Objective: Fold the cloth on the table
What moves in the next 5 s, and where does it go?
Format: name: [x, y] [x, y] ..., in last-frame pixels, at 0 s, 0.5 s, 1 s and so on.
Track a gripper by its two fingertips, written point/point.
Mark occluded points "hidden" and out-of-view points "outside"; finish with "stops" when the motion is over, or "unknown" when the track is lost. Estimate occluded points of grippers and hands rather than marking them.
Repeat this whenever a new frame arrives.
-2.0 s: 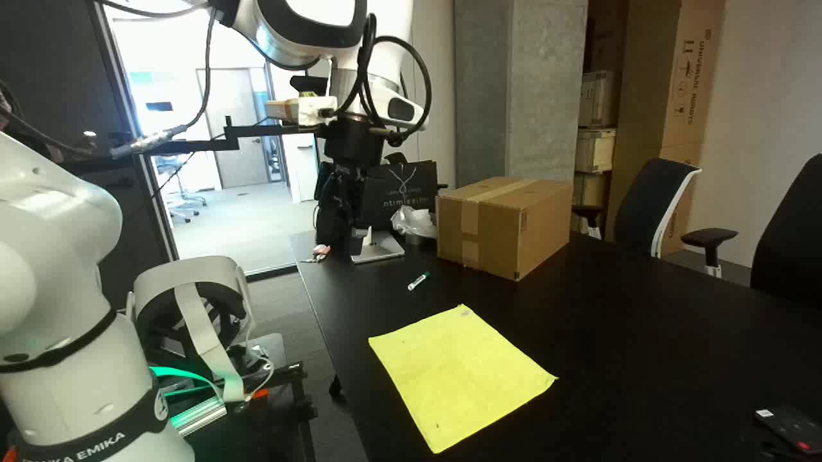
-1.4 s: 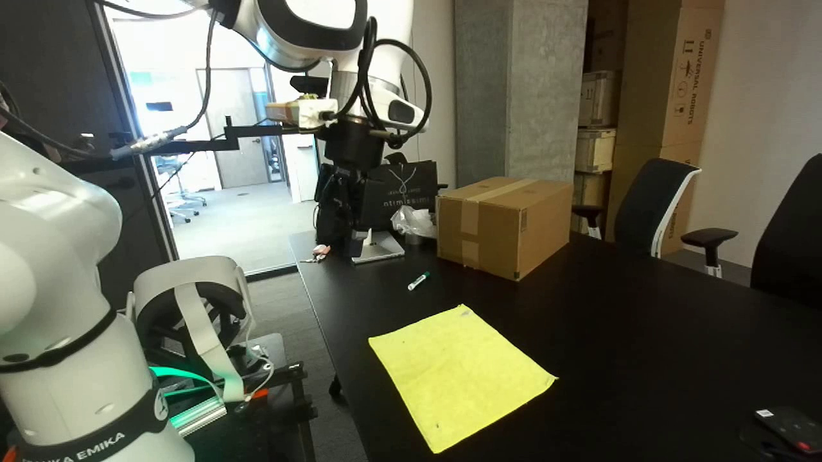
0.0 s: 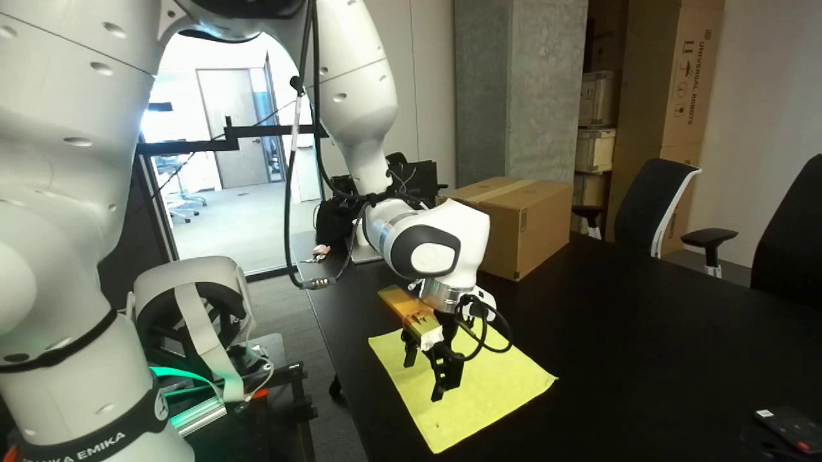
yellow cloth: [459, 375] [459, 375] [459, 375] [459, 375] [460, 375] [461, 373] [462, 372] [466, 368] [474, 362] [479, 358] [480, 358]
gripper: [436, 399]/[409, 368] [433, 429]/[409, 395] [445, 443]/[422, 407] [447, 448]/[423, 413] [440, 442]/[427, 422] [431, 429]/[428, 425] [434, 421]/[431, 417] [452, 389]/[450, 385] [481, 362]/[478, 358] [508, 353]/[505, 349] [533, 343]/[522, 331]

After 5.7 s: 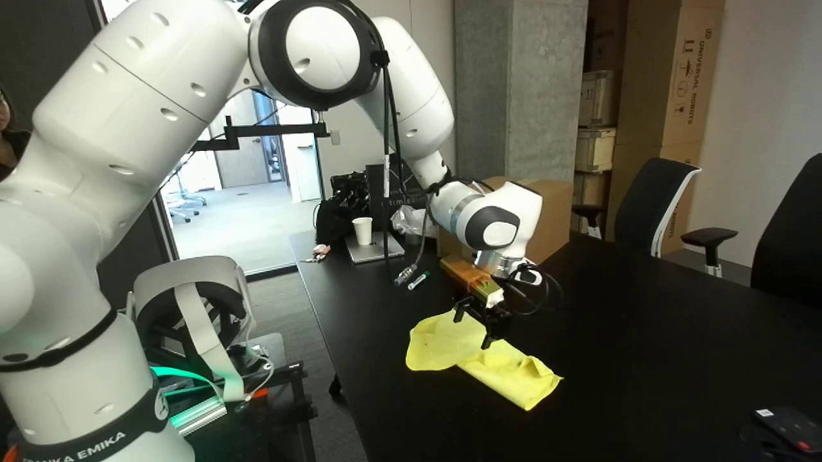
gripper: [486, 349]/[459, 324] [446, 355]/[416, 335] [433, 353]/[404, 337] [438, 367]/[409, 353] [438, 372]/[410, 358] [435, 370]/[408, 356] [426, 363]/[415, 357] [423, 361]/[422, 360] [443, 337]/[441, 336] [449, 326]/[448, 325] [455, 316]/[454, 316]

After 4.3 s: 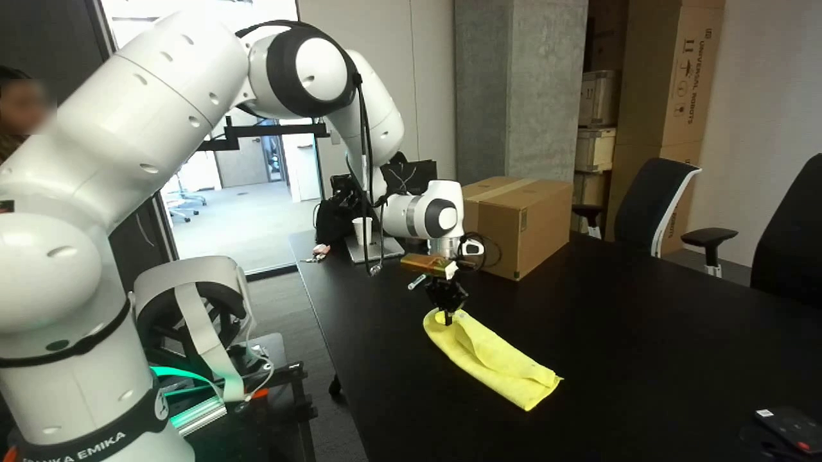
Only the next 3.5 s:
gripper: [449, 325]/[447, 325] [452, 322]/[451, 321] [462, 308]/[461, 308] [475, 301]/[469, 300] [504, 282]/[484, 275] [506, 304]/[478, 293] [480, 313]/[446, 297] [445, 298]/[412, 278]

